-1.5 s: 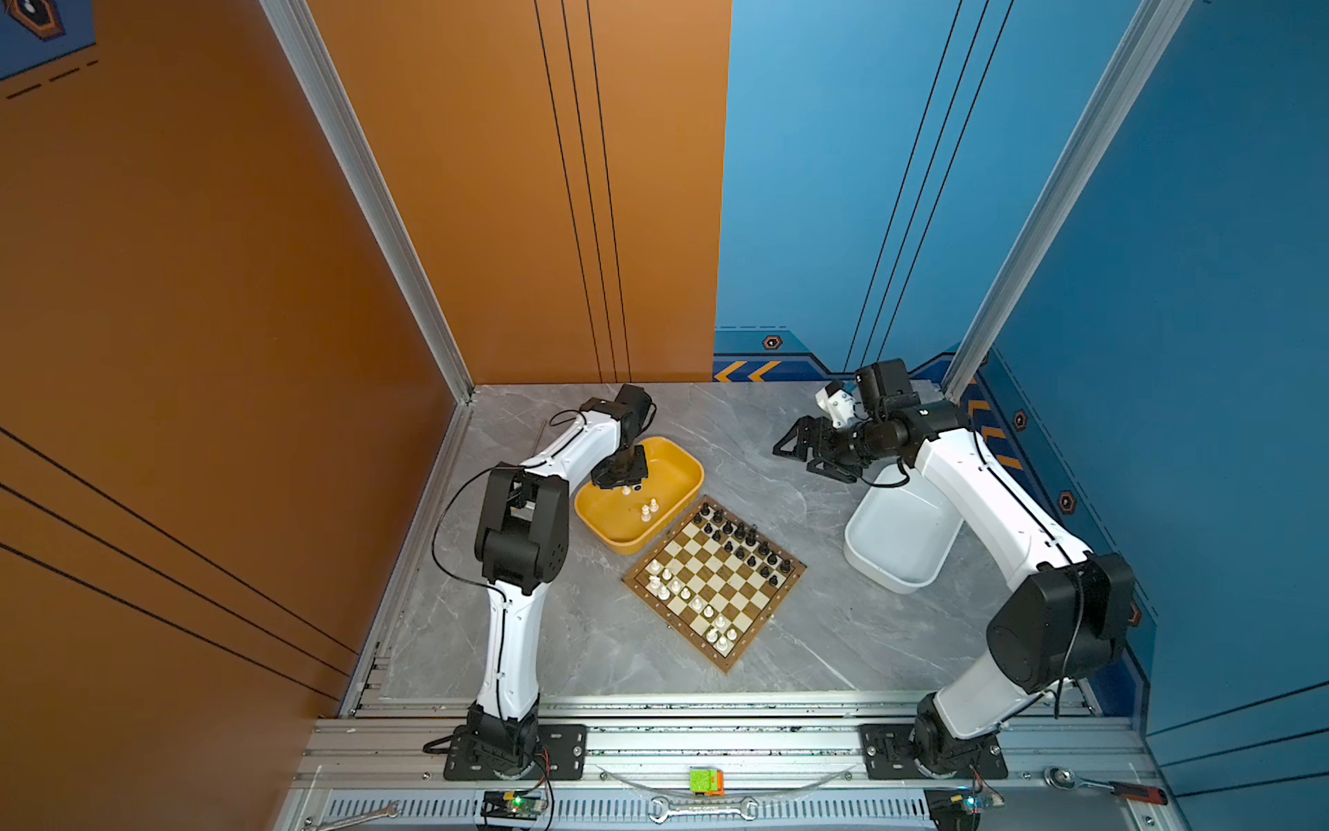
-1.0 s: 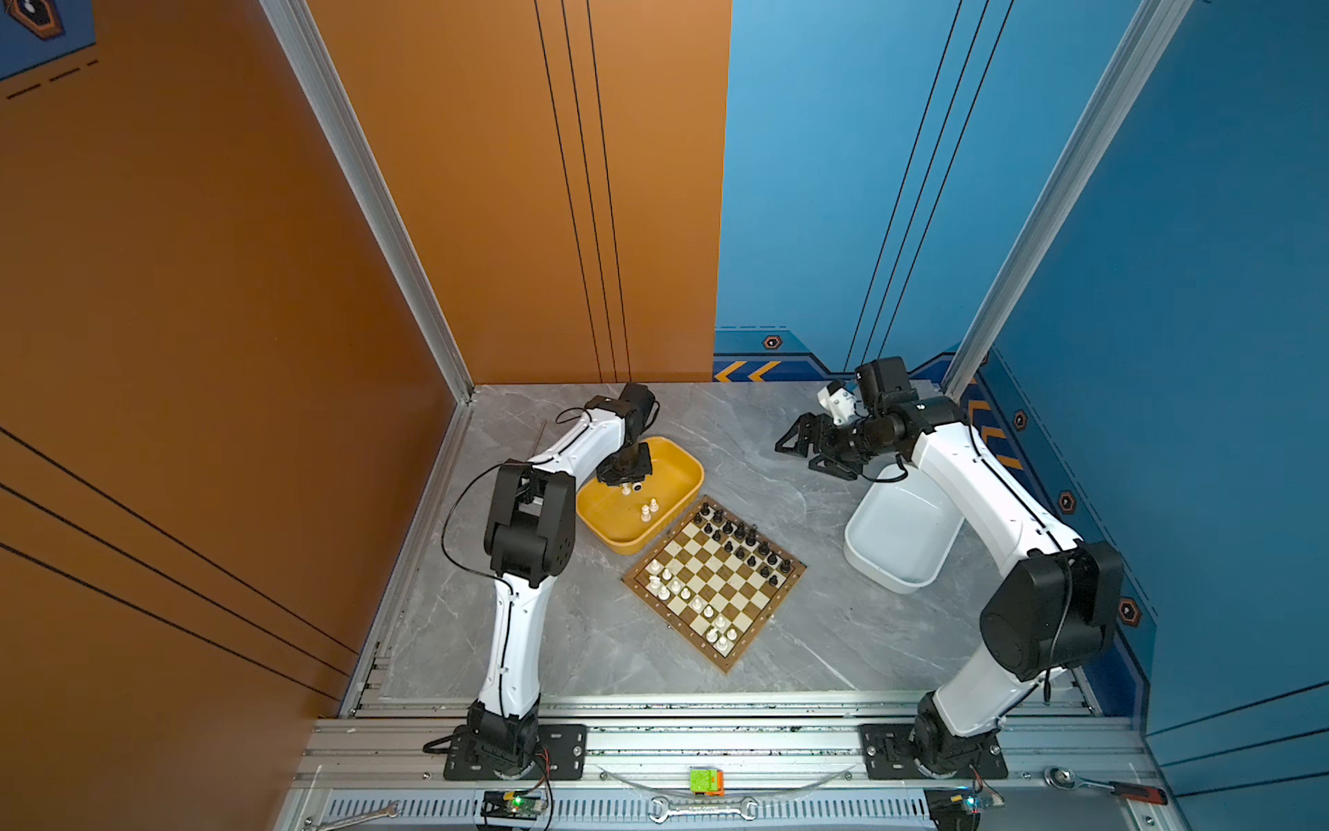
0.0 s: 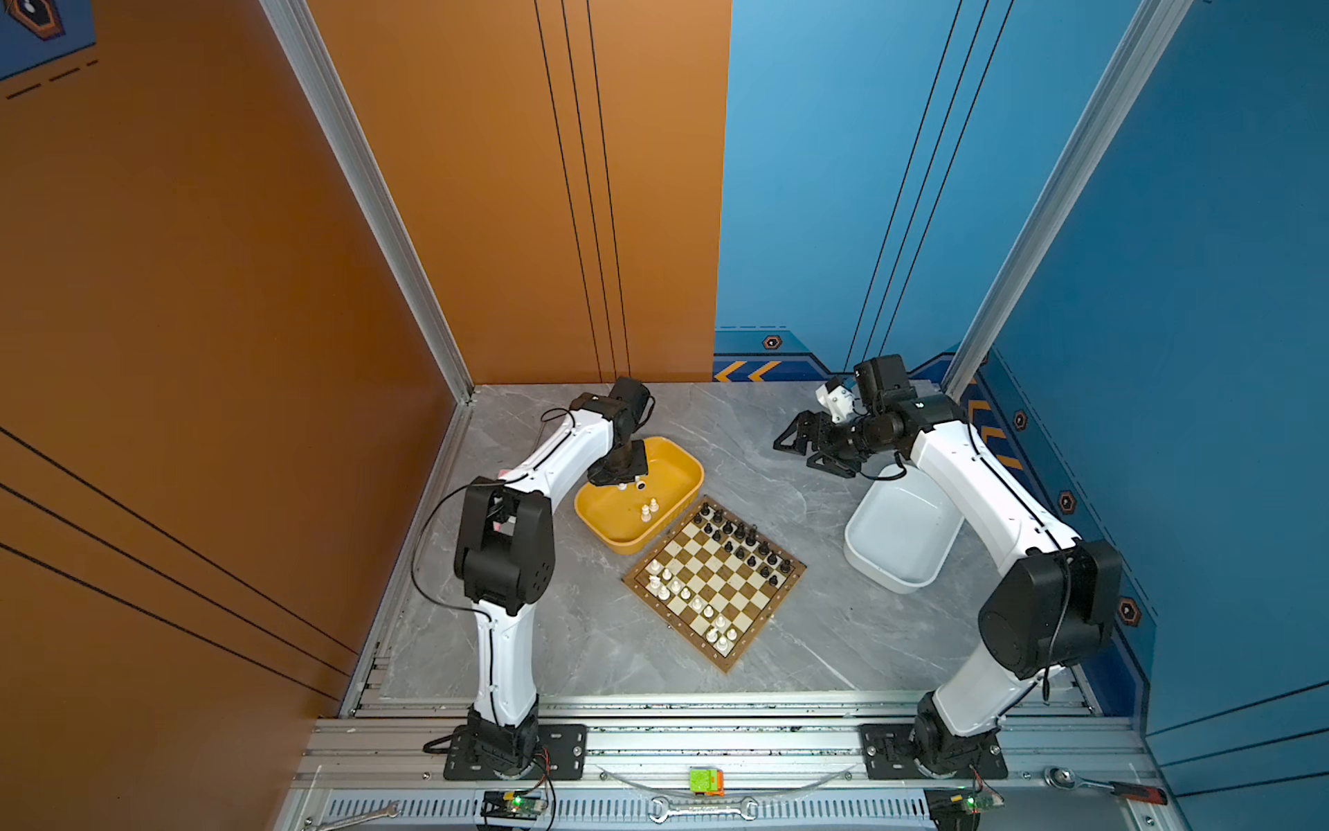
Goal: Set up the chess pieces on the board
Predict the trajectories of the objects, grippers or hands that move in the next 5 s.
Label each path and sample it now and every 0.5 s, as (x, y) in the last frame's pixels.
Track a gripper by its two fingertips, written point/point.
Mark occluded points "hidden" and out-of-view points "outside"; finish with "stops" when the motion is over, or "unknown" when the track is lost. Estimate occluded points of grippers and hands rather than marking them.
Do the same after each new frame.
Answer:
white chess piece: (625, 486) hidden hidden hidden hidden hidden (644, 575) stops
robot's left gripper: (621, 481)/(625, 480) (630, 535)/(635, 535) (634, 570)/(639, 570) (640, 576)/(646, 575) (638, 575)/(643, 574) (641, 571)/(650, 571) (636, 559)/(654, 558) (624, 504)/(644, 502) (637, 489)/(653, 487) (637, 499)/(652, 498) (638, 499)/(651, 498)
robot's right gripper: (775, 445)/(807, 462) (759, 463)/(791, 477) (765, 467)/(798, 481) (774, 479)/(808, 492) (778, 481)/(813, 493) (783, 479)/(817, 492) (783, 479)/(818, 493) (780, 467)/(814, 482) (780, 447)/(812, 464) stops

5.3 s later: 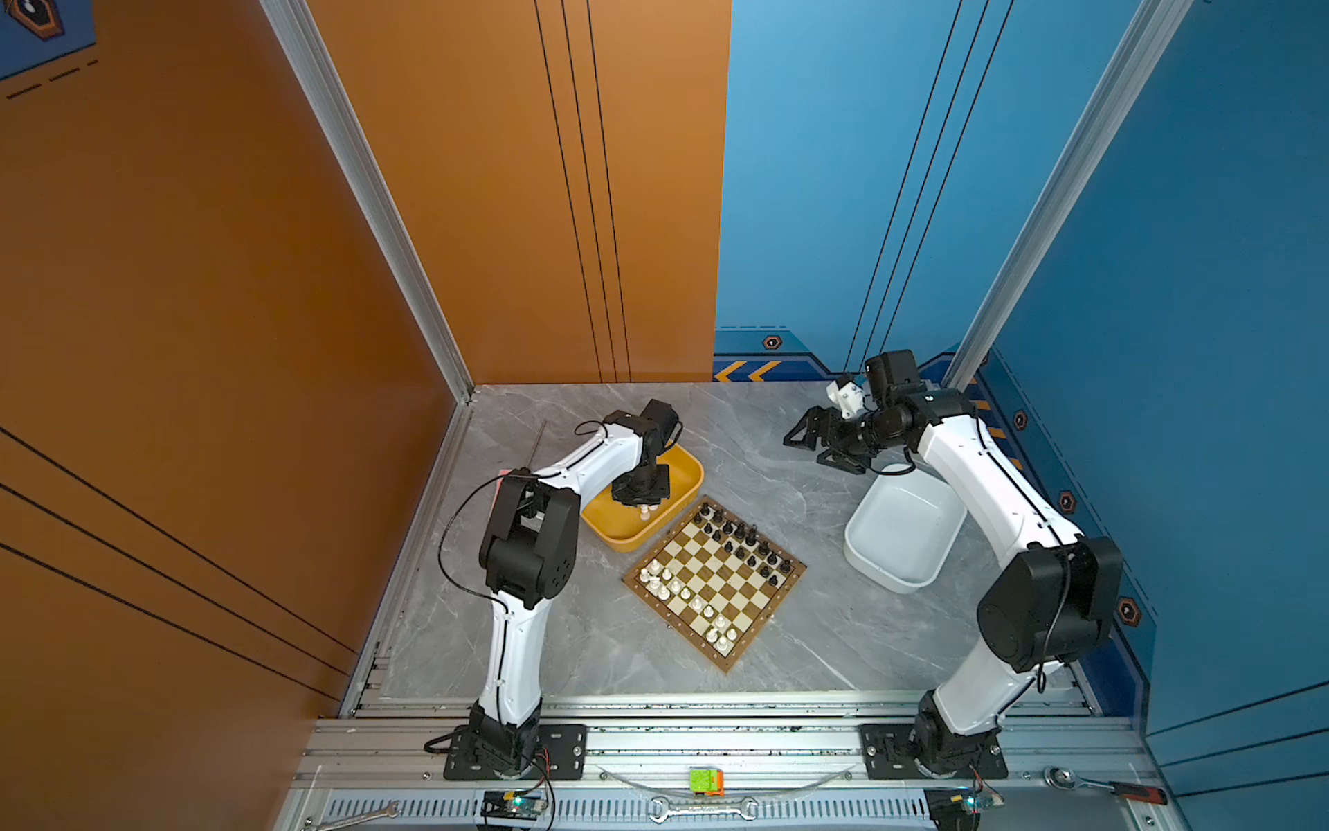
robot's left gripper: (637, 503)/(650, 503) (640, 506)/(647, 506) (641, 501)/(646, 500) (643, 513)/(648, 513) (658, 577)/(664, 577) (669, 599)/(675, 600) (677, 599)/(683, 600) stops
robot's right gripper: (785, 441)/(817, 459) (784, 445)/(817, 462) (789, 453)/(822, 470) (782, 483)/(819, 496) (777, 500)/(813, 511) (798, 513)/(833, 524) (807, 512)/(842, 524) stops

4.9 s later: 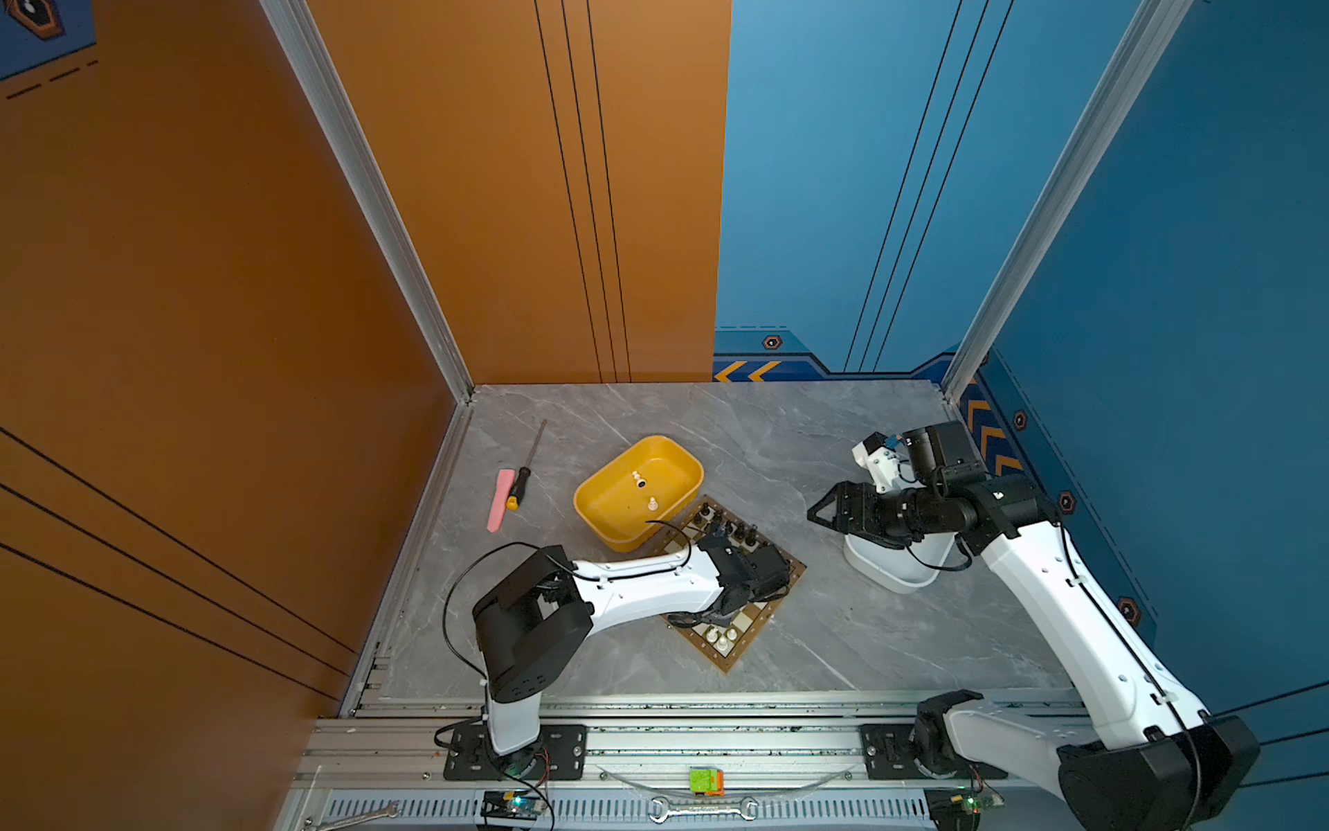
robot's left gripper: (685, 598)/(692, 600) (687, 601)/(694, 604) (679, 601)/(698, 606) (679, 577)/(703, 583) (611, 491)/(634, 489) (621, 463)/(639, 460) (627, 469)/(642, 465) (629, 476)/(641, 473) (639, 479)/(640, 479) (637, 488)/(647, 487) (645, 485)/(659, 484)
robot's right gripper: (809, 515)/(845, 528) (809, 516)/(845, 527) (808, 517)/(845, 528) (808, 516)/(844, 527) (791, 494)/(829, 504) (776, 463)/(815, 475) (775, 457)/(814, 469) (774, 458)/(813, 470) (782, 464)/(821, 477) stops

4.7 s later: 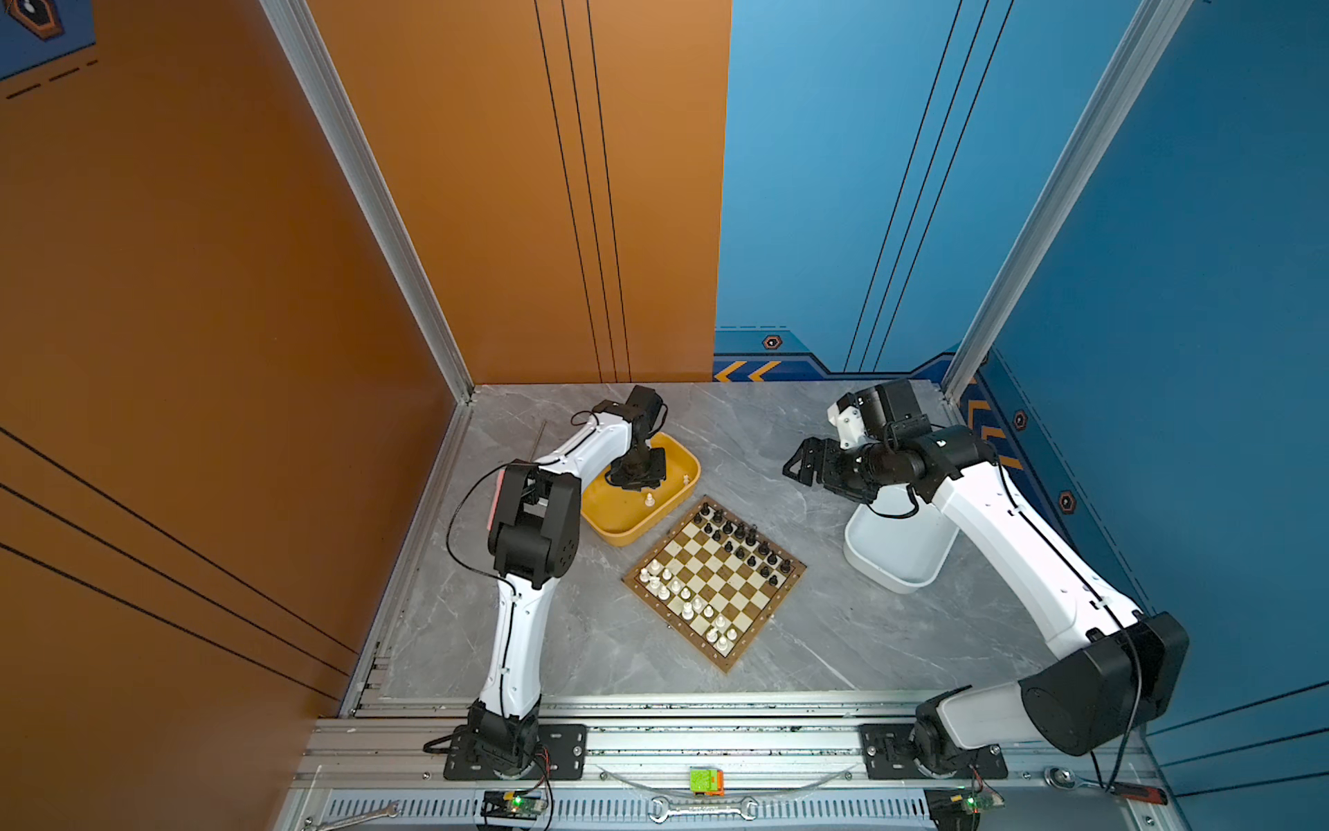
robot's left gripper: (643, 488)/(656, 486) (639, 487)/(654, 485) (640, 495)/(654, 494) (643, 498)/(655, 498) (651, 498)/(655, 498) (648, 498)/(652, 498) (645, 492)/(649, 492) (639, 554)/(643, 554) (637, 583)/(641, 583) (645, 589)/(649, 589) (674, 611)/(679, 612)
robot's right gripper: (785, 470)/(824, 484) (785, 468)/(824, 482) (768, 463)/(808, 476) (769, 462)/(809, 475) (771, 462)/(812, 475) (775, 465)/(816, 478) (778, 484)/(818, 496) (780, 508)/(820, 519) (780, 514)/(818, 522) (780, 517)/(818, 525) (786, 523)/(824, 531)

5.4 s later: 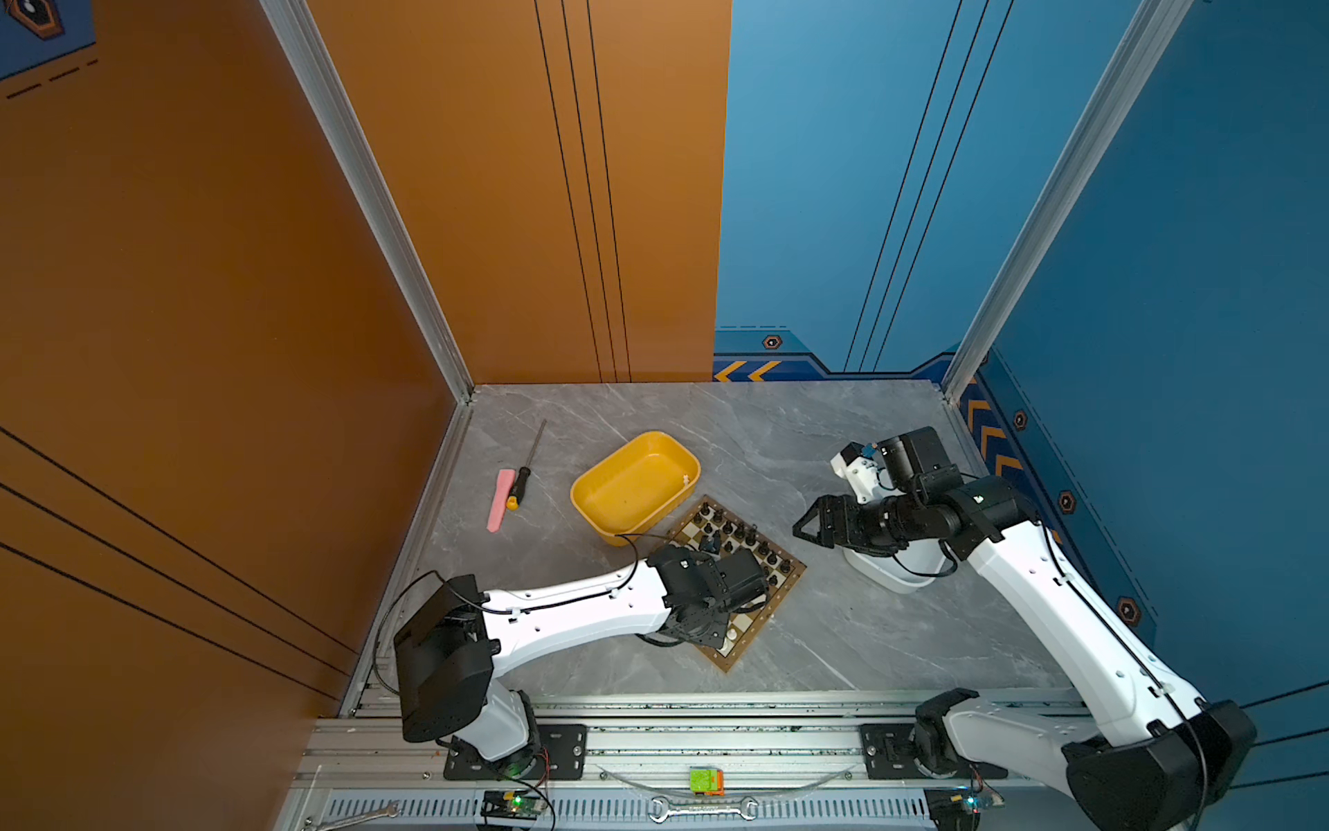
robot's left gripper: (693, 624)/(698, 625) (702, 626)/(706, 627) (704, 621)/(709, 622) (699, 626)/(703, 627) (700, 626)/(704, 628) (699, 626)/(708, 629) (698, 625)/(709, 629) (700, 624)/(704, 625) (695, 621)/(708, 624) (694, 609)/(711, 614) (622, 515)/(646, 511)

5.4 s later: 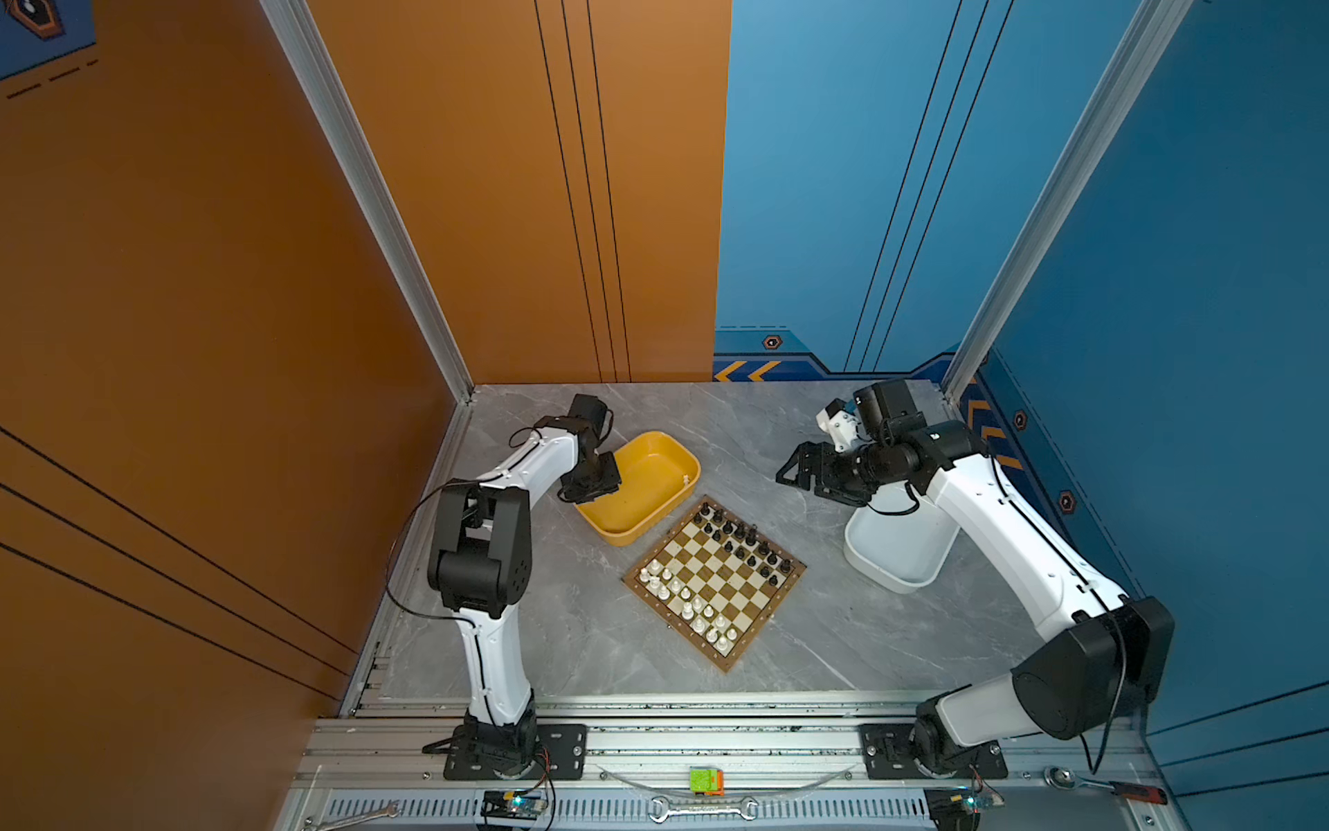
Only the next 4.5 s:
white chess piece: hidden (677, 484) (674, 479) (651, 467) hidden hidden hidden hidden hidden hidden
robot's left gripper: (594, 497)/(612, 490) (600, 495)/(617, 487) (603, 495)/(615, 484) (615, 482)/(627, 470) (639, 469)/(657, 462) (641, 461)/(661, 464) (642, 454)/(661, 458) (652, 451)/(670, 456) (650, 453)/(666, 457) (642, 460)/(658, 463)
robot's right gripper: (778, 478)/(815, 491) (770, 460)/(807, 474) (761, 454)/(797, 469) (755, 457)/(792, 472) (763, 460)/(802, 474) (785, 480)/(825, 495) (805, 483)/(846, 500) (820, 479)/(861, 498) stops

